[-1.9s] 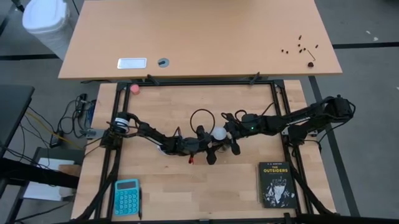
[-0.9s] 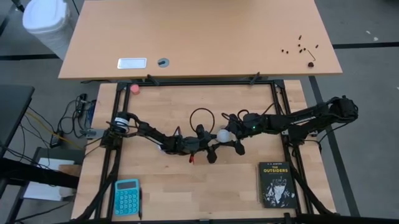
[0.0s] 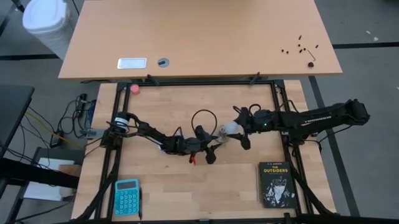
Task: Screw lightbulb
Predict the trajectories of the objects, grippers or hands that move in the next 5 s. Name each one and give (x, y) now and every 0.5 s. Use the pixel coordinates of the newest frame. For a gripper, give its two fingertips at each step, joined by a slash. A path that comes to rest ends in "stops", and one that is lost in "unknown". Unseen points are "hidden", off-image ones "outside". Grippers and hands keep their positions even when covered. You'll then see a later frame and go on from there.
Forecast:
robot's left gripper: (219, 137)/(222, 143) (216, 138)/(220, 144) (215, 133)/(220, 140) (217, 128)/(222, 138) (218, 127)/(222, 136) (226, 128)/(230, 138) (228, 131)/(230, 138) stops

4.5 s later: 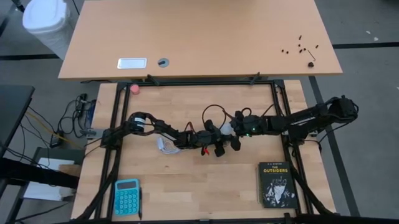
robot's right gripper: (221, 136)/(222, 127) (222, 137)/(223, 128) (222, 139)/(222, 129) (221, 139)/(221, 128) (221, 139)/(221, 127) (230, 134)/(231, 120) (234, 139)/(237, 128) (228, 140)/(231, 127) (225, 139)/(226, 127) stops

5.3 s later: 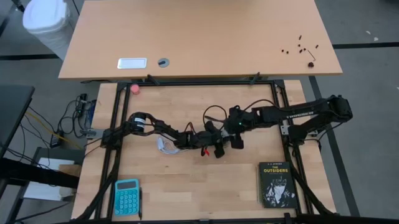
white light bulb: (227, 133) (226, 133) (225, 132) (224, 132) (225, 132) (225, 133) (232, 142) (240, 168) (222, 173) (217, 167) (214, 164)
robot's left gripper: (226, 132)/(229, 139) (227, 132)/(230, 139) (227, 133)/(230, 140) (227, 133)/(230, 140) (227, 133)/(230, 140) (227, 133)/(230, 140) (226, 132)/(229, 139) (226, 133)/(229, 140) (220, 125)/(225, 134) (221, 120)/(226, 131) (215, 155)/(216, 168)
robot's right gripper: (224, 138)/(224, 127) (223, 138)/(222, 128) (222, 138)/(221, 128) (221, 136)/(224, 127) (219, 136)/(223, 126) (220, 137)/(222, 125) (219, 143)/(221, 131) (229, 139)/(231, 126) (233, 148)/(236, 136) (237, 149)/(240, 137) (236, 167)/(236, 155)

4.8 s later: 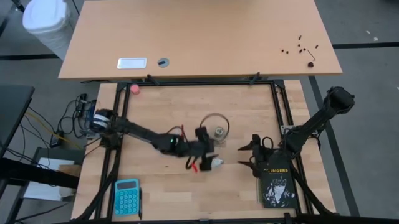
white light bulb: (214, 162) (214, 166) (215, 170) (215, 174) (217, 172) (218, 169) (221, 153) (225, 133) (224, 129) (229, 127) (223, 127)
robot's left gripper: (218, 138)/(220, 151) (210, 165)/(212, 178) (208, 173)/(210, 185) (211, 170)/(213, 182) (212, 169)/(215, 181) (217, 164)/(218, 178) (215, 158)/(218, 170) (213, 149)/(218, 161) (210, 130)/(217, 140) (215, 132)/(220, 143) (211, 121)/(217, 130)
robot's right gripper: (238, 161)/(238, 150) (230, 176)/(229, 164) (220, 177)/(220, 165) (219, 177)/(217, 166) (220, 177)/(217, 170) (221, 176)/(219, 169) (227, 153)/(227, 146) (226, 139)/(227, 132) (225, 135)/(226, 129) (229, 132)/(230, 126) (223, 132)/(224, 126)

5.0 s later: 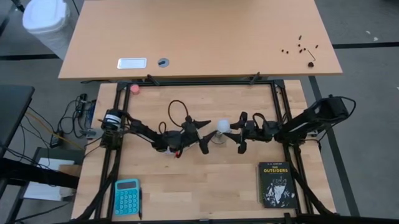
robot's left gripper: (211, 121)/(217, 130) (212, 119)/(219, 128) (211, 124)/(217, 135) (212, 130)/(217, 140) (216, 128)/(220, 138) (218, 127)/(222, 137) (220, 128)/(224, 137) stops

